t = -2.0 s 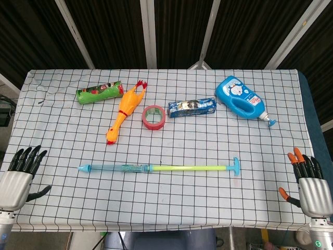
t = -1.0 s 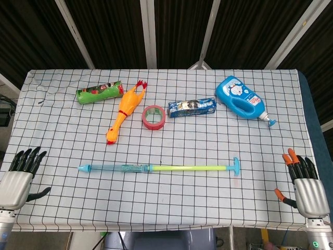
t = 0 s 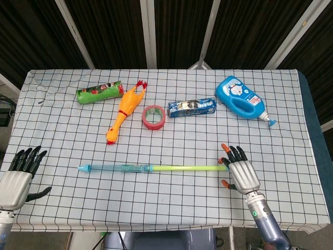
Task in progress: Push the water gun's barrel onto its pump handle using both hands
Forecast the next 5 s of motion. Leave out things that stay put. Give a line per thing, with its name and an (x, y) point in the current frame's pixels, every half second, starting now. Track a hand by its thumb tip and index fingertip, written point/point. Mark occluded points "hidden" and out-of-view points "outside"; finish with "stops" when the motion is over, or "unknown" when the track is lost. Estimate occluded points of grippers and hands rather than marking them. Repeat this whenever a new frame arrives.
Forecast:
blue and green water gun: (159, 168) (159, 168) (159, 168) (159, 168) (159, 168) (159, 168) (161, 162) (164, 157) (167, 155) (169, 155) (171, 155)
left robot hand: (51, 187)/(46, 152) (52, 187)/(47, 151) (52, 187)/(47, 151) (52, 186)/(47, 151) (52, 186)/(47, 151) (52, 186)/(47, 151) (52, 186)/(47, 151) (55, 185)/(49, 149) (66, 169)/(66, 139) (84, 156)/(88, 133) (100, 155)/(105, 135)
right robot hand: (223, 181)/(219, 161) (223, 174)/(222, 158) (224, 174)/(224, 163) (225, 172)/(226, 162) (225, 172)/(226, 163) (225, 171)/(226, 164) (226, 170)/(227, 162) (229, 168)/(230, 160) (231, 167)/(232, 159) (233, 166)/(234, 159) (235, 166)/(236, 158)

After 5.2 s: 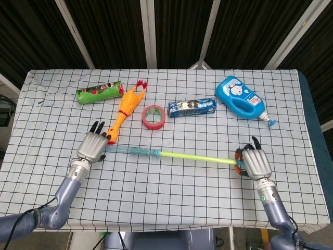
blue and green water gun: (172, 155) (172, 155) (172, 155) (174, 155) (176, 155) (179, 157) (180, 158) (181, 159) (181, 159) (181, 160) (182, 163)
left robot hand: (105, 156)/(110, 136) (112, 156)/(117, 139) (110, 155)/(114, 139) (111, 154)/(115, 140) (113, 156)/(117, 140) (122, 159)/(126, 144) (131, 161)/(134, 146) (136, 162)/(139, 145) (139, 162)/(142, 146) (140, 163)/(144, 146) (137, 167)/(143, 143)
right robot hand: (236, 166)/(237, 158) (236, 166)/(237, 158) (237, 165)/(238, 158) (238, 164)/(239, 157) (236, 164)/(237, 156) (232, 164)/(233, 156) (227, 164)/(228, 156) (221, 164)/(222, 156) (218, 165)/(219, 157) (217, 165)/(216, 155) (222, 164)/(217, 146)

